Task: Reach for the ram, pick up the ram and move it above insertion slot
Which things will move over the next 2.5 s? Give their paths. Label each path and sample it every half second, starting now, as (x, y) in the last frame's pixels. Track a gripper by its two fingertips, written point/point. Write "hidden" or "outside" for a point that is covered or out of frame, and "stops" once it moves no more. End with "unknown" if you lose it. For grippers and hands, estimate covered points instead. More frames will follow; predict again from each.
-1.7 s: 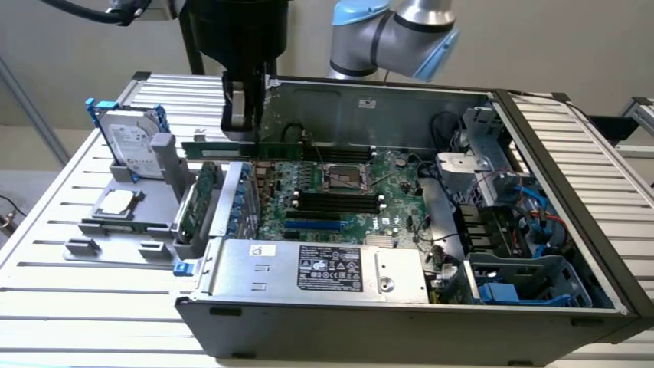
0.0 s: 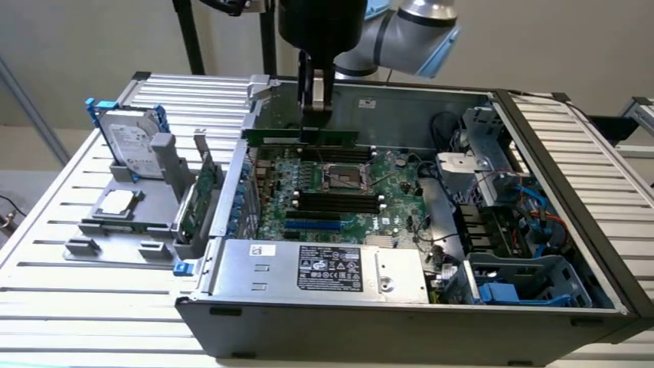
green RAM stick: (299, 137) (314, 133) (321, 130) (327, 128) (331, 128) (334, 128)
gripper: (307, 124)/(307, 126) (317, 118)/(317, 120) (323, 113)/(324, 115) (327, 111)/(328, 113) (331, 111)/(331, 112) (334, 110)/(335, 112)

